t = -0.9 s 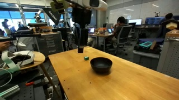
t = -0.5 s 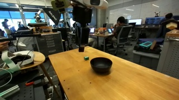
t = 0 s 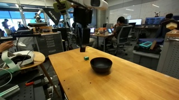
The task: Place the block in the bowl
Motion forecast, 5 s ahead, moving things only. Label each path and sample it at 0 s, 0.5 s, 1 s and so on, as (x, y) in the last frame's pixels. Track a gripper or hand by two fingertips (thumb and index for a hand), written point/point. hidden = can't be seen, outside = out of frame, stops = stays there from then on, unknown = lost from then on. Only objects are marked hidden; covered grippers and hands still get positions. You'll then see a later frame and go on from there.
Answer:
small green block: (86, 58) (86, 58) (86, 58) (86, 58) (86, 58) (86, 58) (86, 58) (87, 58) (87, 59) (88, 58) (90, 58)
human hand: (12, 41)/(14, 43) (16, 40)/(18, 42) (20, 39)/(22, 41) (22, 38)/(24, 40) (22, 38)/(23, 40) (20, 38)/(22, 39) (19, 38)/(21, 39) (19, 38)/(21, 39) (19, 39)/(21, 40) (20, 38)/(22, 40) (21, 38)/(23, 40)
gripper: (82, 52)/(78, 44) (90, 53)/(85, 46) (90, 53)/(85, 48) (92, 54)/(87, 50) (94, 56)/(90, 53) (93, 57)/(88, 54) (90, 57)/(86, 54) (89, 58)/(85, 55) (89, 61)/(85, 58) (88, 60)/(86, 58) (90, 59)/(89, 57)

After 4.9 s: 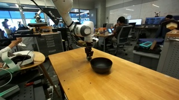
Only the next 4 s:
small green block: (89, 58) (96, 53) (103, 52) (104, 57) (104, 60) (103, 63) (103, 66) (102, 67) (102, 67)
human hand: (20, 38)/(22, 40) (22, 38)/(24, 40) (22, 41)/(24, 43) (24, 45)/(26, 47) (24, 47)/(27, 48) (25, 47)/(27, 49) (25, 48)/(28, 49) (25, 47)/(28, 48) (26, 44)/(28, 46)
gripper: (90, 59)/(88, 58) (97, 54)/(95, 53) (104, 53)/(102, 51) (105, 59)/(103, 56) (105, 63)/(103, 60) (104, 66)/(102, 63) (103, 68)/(102, 65) (104, 69)/(101, 65) (106, 67)/(102, 61)

